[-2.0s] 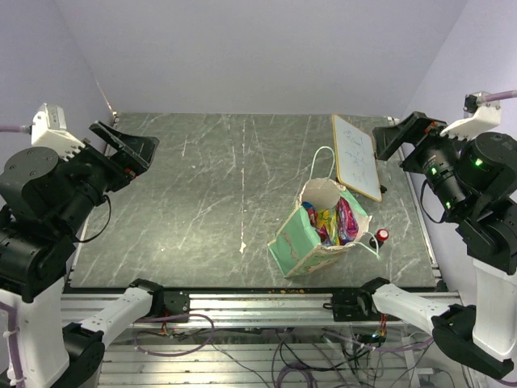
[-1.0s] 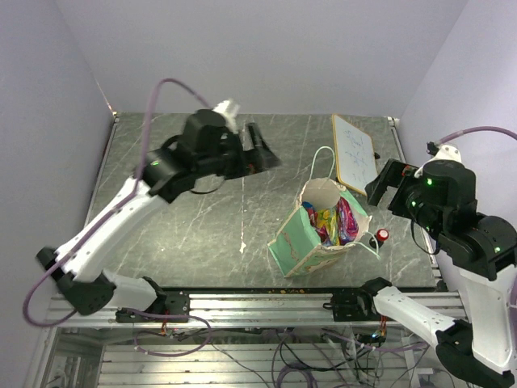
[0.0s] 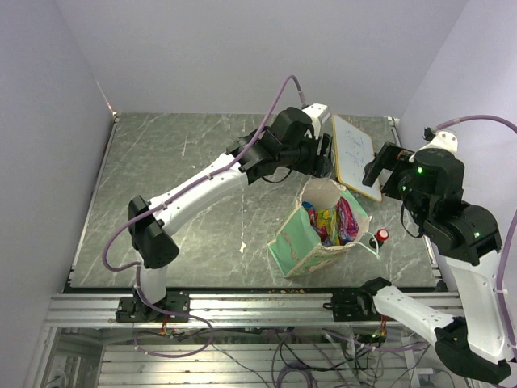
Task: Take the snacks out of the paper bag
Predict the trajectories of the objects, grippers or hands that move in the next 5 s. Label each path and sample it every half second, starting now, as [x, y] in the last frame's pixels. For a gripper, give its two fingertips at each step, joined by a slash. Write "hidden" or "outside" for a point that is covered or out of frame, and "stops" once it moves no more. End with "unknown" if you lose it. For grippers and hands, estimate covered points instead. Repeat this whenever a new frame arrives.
green paper bag: [318, 229] [317, 228] [309, 222] [251, 194] [250, 195] [250, 195] [251, 195] [252, 195] [252, 194] [267, 176] [296, 180]
pink Fox's candy packet: [347, 221] [345, 220] [332, 212] [248, 168] [246, 169] [246, 170] [247, 170] [249, 170] [248, 169] [256, 154] [290, 152]
purple and white snack packet: [321, 233] [321, 233] hidden hidden hidden hidden hidden hidden hidden [273, 171] [296, 176]
small red snack packet: [312, 217] [312, 217] hidden hidden hidden hidden hidden hidden hidden hidden [282, 183]
robot's left gripper: [315, 161]/[336, 169] [323, 159]/[323, 159] [267, 148]/[267, 148] [230, 155]/[231, 154] [229, 157]/[230, 157] [234, 160]/[235, 160] [237, 158]/[238, 157] [240, 160]/[241, 160] [240, 158]/[240, 158] [248, 151]/[249, 151] [282, 146]/[283, 146]
robot's right gripper: [369, 166]/[403, 177] [354, 172]/[388, 178] [321, 176]/[352, 177] [323, 155]/[354, 161] [291, 147]/[313, 156] [278, 144]/[286, 155] [276, 137]/[279, 143] [271, 131]/[273, 138] [262, 128]/[263, 132] [270, 117]/[270, 117] [308, 110]/[308, 110]

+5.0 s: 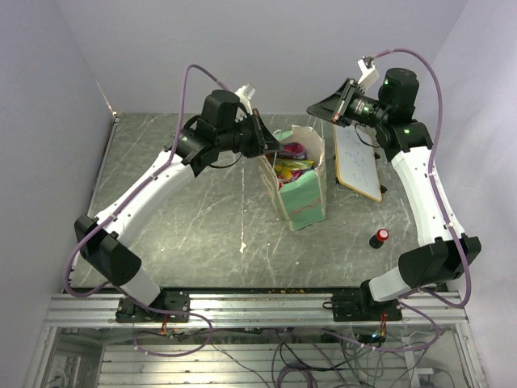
green paper bag: [296, 179] [294, 185] [281, 191] [275, 192] [276, 192] [278, 192] [284, 190] [281, 193] stops
pink Fox's candy packet: [290, 152] [281, 159] [264, 169] [262, 171] [262, 171] [263, 171] [269, 168] [267, 171] [266, 172] stops
purple and white snack packet: [296, 175] [294, 184] [285, 191] [282, 192] [282, 192] [282, 192] [285, 189] [281, 192] [280, 192] [278, 195] [274, 199]
small red snack packet: [282, 183] [280, 193] [269, 204] [267, 206] [267, 206] [267, 206] [270, 202] [267, 204] [266, 204] [264, 207] [262, 209]
robot's left gripper: [284, 147]/[284, 147] [266, 181]/[267, 180] [240, 194]/[252, 190] [197, 177]/[225, 174] [234, 177]/[252, 180] [260, 181]/[271, 188] [260, 169]/[271, 175] [252, 173]/[270, 182] [255, 176]/[259, 178] [256, 180]/[257, 180] [253, 175]/[253, 175]
robot's right gripper: [308, 109]/[308, 109] [284, 133]/[284, 133] [266, 146]/[266, 146] [260, 146]/[260, 146] [261, 144]/[261, 144] [261, 143]/[261, 143] [265, 140]/[265, 140] [259, 144]/[259, 144] [259, 145]/[259, 145] stops

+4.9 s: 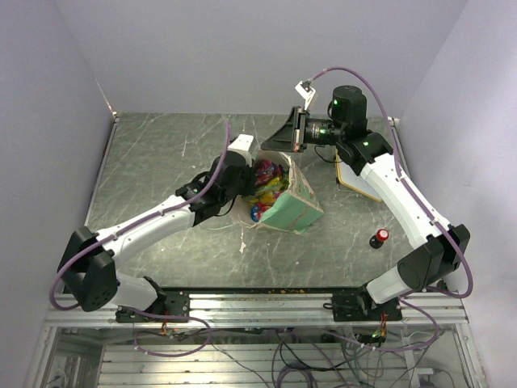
pink Fox's candy packet: [264, 174] [258, 170] [250, 186] [248, 192] [248, 192] [248, 192] [248, 192] [248, 192] [250, 193] [258, 172] [241, 146]
purple and white snack packet: [272, 201] [281, 193] [283, 190] [283, 190] [283, 190] [283, 190] [283, 190] [283, 190] [283, 190] [285, 190] [288, 192]
small red snack packet: [262, 210] [264, 205] hidden hidden hidden hidden hidden hidden hidden hidden [275, 197]
robot's left gripper: [257, 178]/[257, 178] [252, 176]/[253, 176] [245, 160]/[245, 160] [247, 155]/[251, 153] [252, 183]/[266, 180] [235, 191]/[257, 187] [236, 195]/[259, 192] [234, 194]/[258, 191] [236, 194]/[254, 192] [255, 184]/[256, 184] [250, 150]/[251, 149]
robot's right gripper: [261, 147]/[261, 147] [271, 142]/[271, 142] [273, 143]/[273, 143] [274, 142]/[274, 142] [274, 142]/[274, 142] [274, 142]/[274, 142] [274, 142]/[274, 142] [274, 142]/[274, 142] [274, 143]/[274, 143] [275, 144]/[275, 144] [301, 139]/[301, 139]

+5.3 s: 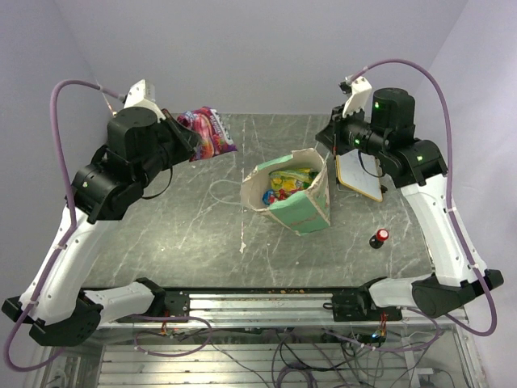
green paper bag: [289, 192] [286, 194] [273, 200] [272, 204] [271, 207] [271, 208] [271, 208] [283, 209] [299, 210] [302, 209] [304, 208]
pink Fox's candy packet: [206, 133] [198, 150] [181, 168] [178, 180] [182, 178] [183, 191] stops
purple and white snack packet: [291, 195] hidden [279, 202] [280, 202] [279, 203] [279, 203] [279, 203] [287, 206] [299, 210] [305, 209] [306, 209]
small red snack packet: [280, 195] hidden [268, 213] [267, 216] [266, 217] [266, 217] [266, 217] [276, 216] [291, 215] [295, 216] [296, 216]
robot's left gripper: [199, 135]/[200, 135] [190, 155]/[191, 155] [167, 167]/[168, 166] [166, 178]/[166, 178] [171, 180]/[173, 178] [160, 190]/[176, 172] [201, 217]/[213, 208] [257, 223]/[263, 217] [271, 222]/[279, 216] [234, 202]/[250, 195] [278, 211]/[287, 212]
robot's right gripper: [317, 136]/[317, 136] [288, 138]/[288, 138] [254, 164]/[254, 164] [253, 174]/[253, 174] [254, 172]/[254, 172] [254, 173]/[254, 173] [255, 173]/[255, 173] [259, 171]/[259, 171] [273, 172]/[273, 172] [294, 182]/[294, 182] [285, 172]/[285, 172]

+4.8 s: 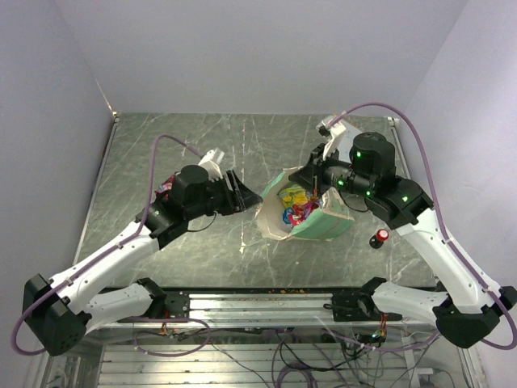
green paper bag: [303, 207] [305, 209] [306, 210] [309, 207] [304, 218] [304, 217] [304, 213] stops
purple and white snack packet: [306, 209] [306, 209] [306, 210] [306, 211] [303, 216] [294, 211] [269, 190] [223, 157] [190, 158] [191, 180] [189, 183]
small red snack packet: [296, 215] [296, 218] [295, 220] [295, 220] [284, 228] stops
robot's left gripper: [249, 201]/[262, 198] [288, 211]/[298, 212] [301, 210]/[319, 215] [320, 208]/[325, 210] [306, 208]/[306, 208] [293, 199]/[294, 199] [268, 182]/[268, 182] [215, 146]/[216, 146] [183, 144]/[184, 143] [187, 166]/[187, 166] [191, 171]/[192, 171]
robot's right gripper: [289, 177]/[289, 177] [284, 172]/[284, 172] [286, 170]/[286, 170] [292, 170]/[292, 170] [295, 168]/[295, 168] [295, 168]/[295, 168] [300, 164]/[300, 164] [302, 163]/[302, 163] stops

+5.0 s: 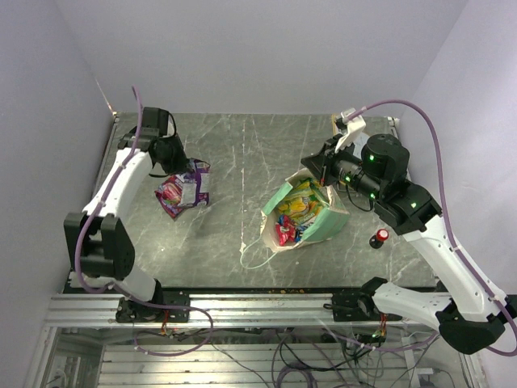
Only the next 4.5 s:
purple and white snack packet: [189, 183] [182, 192] [190, 194] [195, 201] stops
robot's left gripper: [192, 171]/[192, 170] [181, 176]/[182, 175] [167, 165]/[178, 162] [195, 173]/[211, 166] [259, 205]/[273, 208] [298, 223]/[311, 232] [286, 225]/[308, 243] [280, 222]/[303, 240] [278, 226]/[286, 233] [281, 209]/[289, 214]

